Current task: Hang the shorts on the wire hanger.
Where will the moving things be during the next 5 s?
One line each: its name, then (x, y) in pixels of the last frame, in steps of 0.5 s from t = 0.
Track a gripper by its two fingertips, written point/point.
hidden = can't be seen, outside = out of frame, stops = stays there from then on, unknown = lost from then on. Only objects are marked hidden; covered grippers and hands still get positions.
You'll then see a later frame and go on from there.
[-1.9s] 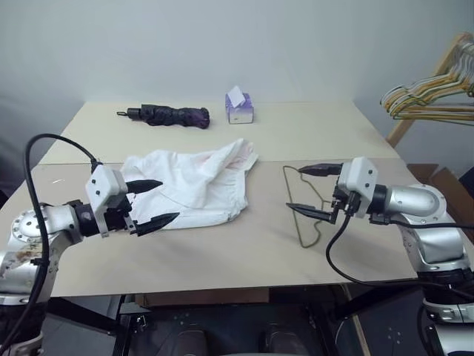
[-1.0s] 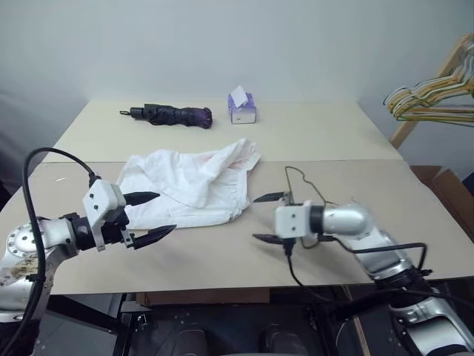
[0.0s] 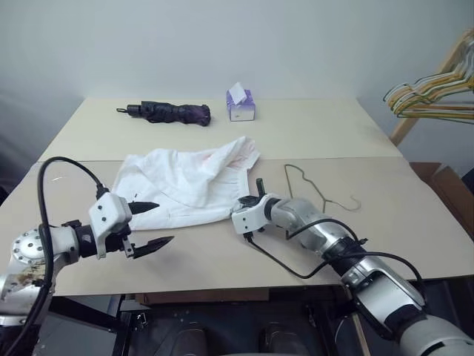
white shorts: (187, 187) (196, 192) (203, 192) (209, 204) (215, 200) (233, 69) (222, 142) (211, 194) (208, 213) (207, 225) (210, 226)
olive green wire hanger: (312, 204) (309, 204) (306, 204) (303, 204) (300, 203) (304, 203) (293, 201) (290, 203) (287, 201) (289, 202) (293, 203)
left gripper: (160, 205)/(175, 237) (148, 209)/(155, 242) (147, 215)/(148, 229) (150, 228)/(150, 231) (167, 191)/(167, 194) outside (170, 183)/(170, 185) (153, 239)/(152, 246) (151, 277)/(150, 287) (156, 289)/(153, 303) (142, 235)/(141, 275)
right gripper: (238, 200)/(237, 209) (251, 198)/(250, 207) (257, 197)/(256, 206) (266, 211)/(266, 216) (267, 184)/(267, 188) (305, 36)/(308, 38) (281, 146)/(283, 148) (271, 207)/(273, 210) (272, 218)/(273, 220) (270, 225)/(278, 241) (298, 211)/(298, 243)

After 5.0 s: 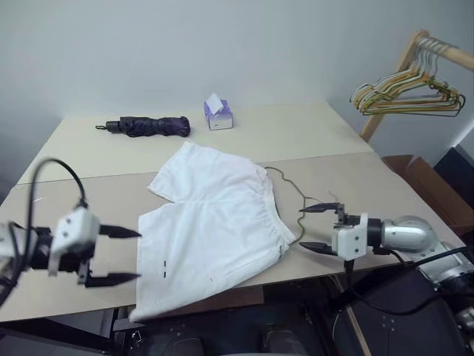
white shorts: (210, 226) (208, 227) (212, 224) (212, 224) (212, 224) (212, 224) (207, 226) (197, 230) (195, 232) stops
olive green wire hanger: (293, 203) (293, 202) (298, 201) (298, 201) (306, 197) (326, 189) (326, 136) (257, 152) (251, 154) (246, 155) (240, 160)
left gripper: (142, 235)/(141, 275) (156, 231)/(158, 260) (164, 225)/(170, 251) (171, 215)/(175, 243) (176, 207)/(179, 238) (182, 199)/(186, 231) (184, 174)/(189, 204) (186, 161)/(193, 186) (194, 172)/(199, 189) (203, 182)/(206, 191) (202, 188)/(204, 192)
right gripper: (298, 211)/(298, 243) (307, 214)/(303, 239) (305, 211)/(293, 228) (304, 215)/(295, 229) (311, 216)/(305, 225) (325, 212)/(322, 217) (339, 187)/(340, 191) (298, 153)/(297, 156) (293, 151)/(292, 158) (289, 149)/(288, 159) (289, 146)/(286, 169)

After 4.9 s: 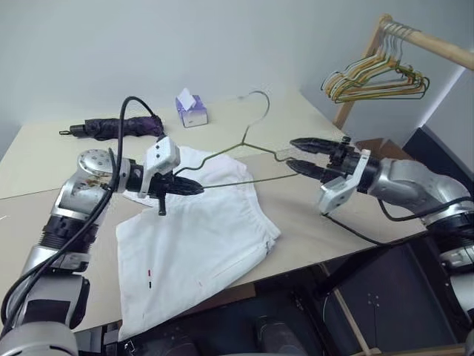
white shorts: (191, 234) (195, 233) (203, 229) (206, 228) (205, 228) (205, 228) (207, 227) (210, 226) (211, 225) (213, 224) (217, 218)
olive green wire hanger: (239, 157) (241, 171) (241, 171) (242, 175) (271, 186) (308, 198) (325, 202) (319, 199) (305, 196) (293, 194) (288, 175)
left gripper: (203, 187)/(204, 191) (200, 191)/(202, 196) (202, 191)/(203, 195) (202, 192)/(204, 196) (201, 187)/(202, 201) (199, 181)/(201, 208) (198, 177)/(199, 211) (196, 179)/(198, 214) (194, 181)/(196, 216) stops
right gripper: (290, 142)/(286, 162) (288, 162)/(287, 195) (278, 179)/(278, 201) (276, 189)/(275, 197) (296, 210)/(296, 214) (322, 233)/(321, 236) (333, 245)/(333, 247) (330, 241)/(329, 243) (319, 236)/(319, 238) (309, 231)/(308, 234) (305, 213)/(304, 215)

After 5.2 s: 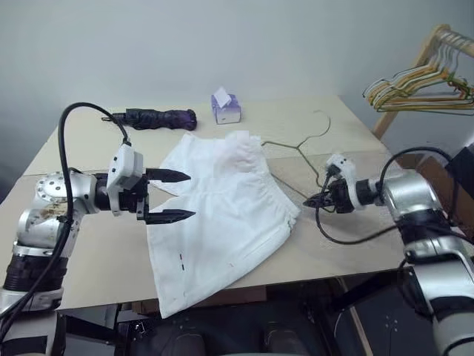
white shorts: (218, 215) (207, 225) (203, 231) (199, 234) (196, 236) (192, 237) (192, 236) (192, 235) (202, 232) (210, 229) (209, 231)
olive green wire hanger: (286, 162) (252, 180) (246, 183) (242, 176) (243, 159) (241, 157) (238, 158) (235, 160) (225, 168) (213, 174) (209, 178)
left gripper: (191, 178)/(196, 213) (179, 139)/(184, 176) (199, 169)/(199, 205) (198, 188)/(201, 190) (198, 184)/(201, 186) (194, 185)/(196, 188) (192, 185)/(194, 188) (189, 185)/(191, 188) (182, 192)/(184, 194) (171, 196)/(173, 198) (166, 201)/(168, 203)
right gripper: (304, 202)/(303, 204) (288, 200)/(287, 204) (284, 201)/(284, 205) (287, 197)/(284, 205) (308, 184)/(298, 209) (324, 202)/(309, 221) (298, 204)/(289, 217) (271, 207)/(270, 213) (271, 202)/(273, 205) (279, 199)/(280, 201) (278, 199)/(279, 201)

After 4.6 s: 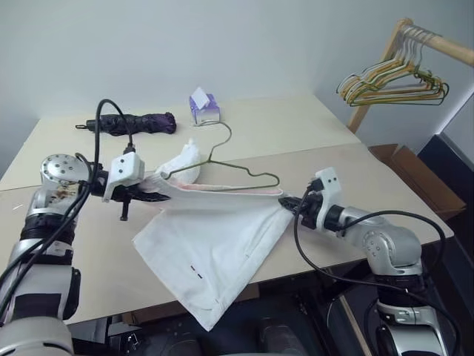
white shorts: (210, 229) (209, 232) (209, 233) (207, 232) (206, 231) (212, 225) (223, 217) (233, 210) (237, 211) (252, 219) (307, 212)
olive green wire hanger: (210, 171) (209, 180) (207, 187) (203, 190) (199, 193) (205, 187) (216, 174) (225, 163) (234, 162) (281, 166) (370, 167)
left gripper: (168, 196)/(170, 198) (165, 202)/(167, 205) (162, 208)/(164, 210) (159, 208)/(161, 211) (155, 209)/(157, 211) (160, 202)/(162, 204) (172, 188)/(174, 190) (181, 176)/(183, 178) (185, 167)/(188, 174) (198, 122)/(207, 152) (226, 92)/(244, 118)
right gripper: (278, 199)/(278, 201) (278, 199)/(279, 201) (279, 197)/(279, 200) (281, 191)/(278, 194) (283, 184)/(278, 189) (282, 173)/(275, 184) (272, 167)/(270, 182) (265, 164)/(265, 180) (271, 177)/(270, 182) (302, 201)/(300, 205) (363, 203)/(361, 207)

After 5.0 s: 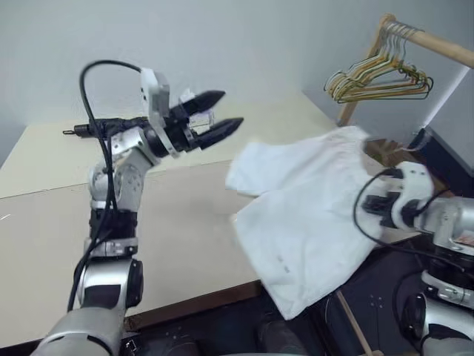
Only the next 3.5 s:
white shorts: (307, 212) (355, 197) (404, 182) (415, 188) (415, 199) (417, 208) (422, 217) (430, 229)
left gripper: (226, 92)/(244, 118) (233, 96)/(251, 123) (240, 99)/(258, 128) (242, 102)/(260, 131) (238, 103)/(256, 132) (225, 120)/(243, 149) (207, 147)/(225, 176) (187, 171)/(207, 199)
right gripper: (363, 203)/(361, 207) (408, 177)/(402, 192) (453, 150)/(443, 177) (456, 158)/(459, 178) (454, 162)/(467, 175) (420, 151)/(423, 166) (359, 137)/(347, 159) (294, 137)/(275, 165)

